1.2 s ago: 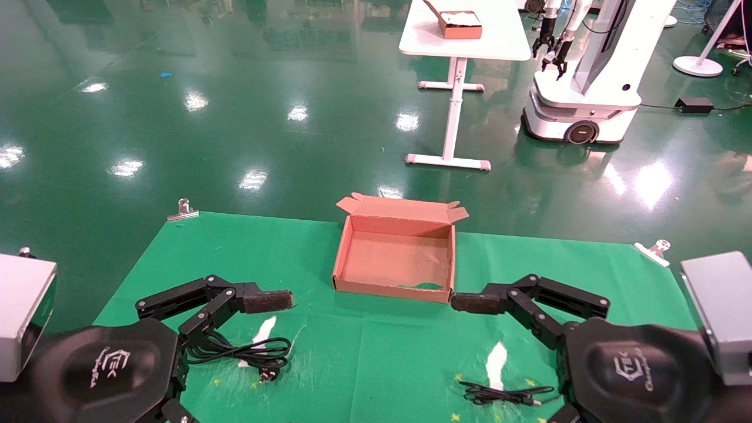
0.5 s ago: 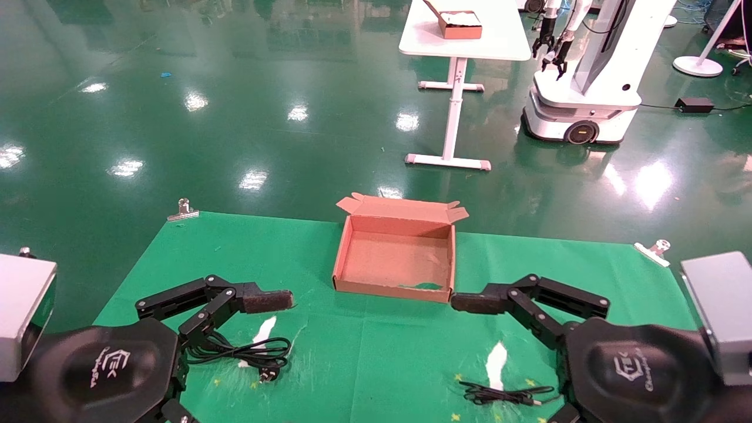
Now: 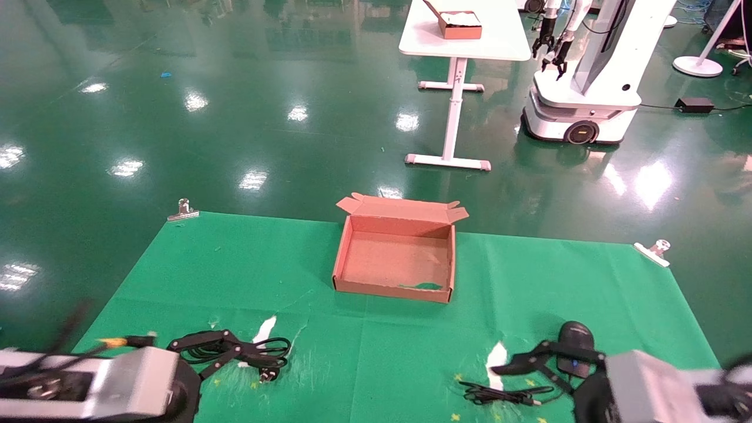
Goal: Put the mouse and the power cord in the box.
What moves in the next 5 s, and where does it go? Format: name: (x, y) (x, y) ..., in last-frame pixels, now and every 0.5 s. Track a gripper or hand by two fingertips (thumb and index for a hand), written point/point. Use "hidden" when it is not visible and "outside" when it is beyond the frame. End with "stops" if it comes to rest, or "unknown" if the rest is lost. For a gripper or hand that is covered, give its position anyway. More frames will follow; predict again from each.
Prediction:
black wired mouse: (575, 349) (575, 349) (575, 349) (575, 349) (575, 349) (575, 349) (575, 349) (496, 264) (410, 253) (418, 254) (418, 257)
coiled black power cord: (235, 352) (235, 352) (235, 352) (235, 352) (235, 352) (242, 350) (244, 347) (322, 165) (275, 113) (306, 198) (384, 239)
human hand on the right: outside outside outside outside (126, 108)/(120, 115) (230, 27)/(226, 38) (237, 1)/(233, 6) outside outside outside outside
robot's left gripper: outside/(276, 362) (243, 380)/(253, 331) (230, 373)/(242, 327) (227, 371)/(240, 328) (232, 367)/(241, 333) (237, 358)/(242, 342) (253, 327)/(254, 321) (309, 174)/(306, 170) (282, 134)/(279, 129) (303, 205)/(301, 199) (376, 242)/(375, 236)
robot's right gripper: outside/(495, 355) (531, 406)/(525, 352) (524, 411)/(514, 360) (524, 412)/(513, 363) (519, 405)/(511, 369) (514, 395)/(511, 379) (521, 340)/(521, 335) (478, 204)/(479, 200) (422, 215)/(424, 212) (418, 222)/(421, 217) (484, 159)/(493, 141)

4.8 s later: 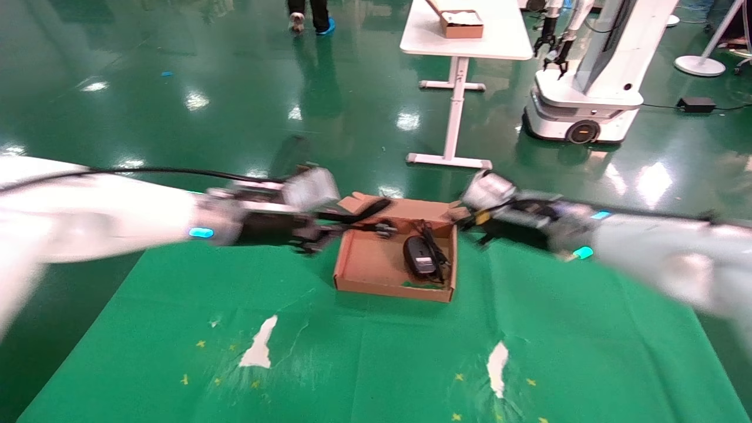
black wired mouse: (419, 256) (416, 257) (412, 260) (405, 251) stops
coiled black power cord: (356, 221) (425, 266) (416, 219) (392, 267) stops
robot's left gripper: (347, 226)/(346, 220) (403, 249)/(403, 243) (405, 219)/(404, 213) (405, 242)/(402, 228) (402, 279)/(390, 247) (379, 306)/(361, 255) (330, 354)/(316, 279) outside/(279, 320) outside/(280, 318) stops
robot's right gripper: (455, 191)/(460, 181) (520, 141)/(535, 105) (548, 167)/(566, 110) (542, 176)/(562, 114) (521, 201)/(542, 141) (498, 245)/(517, 180) (474, 320)/(487, 241) (457, 416)/(462, 311) (458, 412)/(463, 308) (459, 406)/(464, 304) (459, 404)/(465, 303)

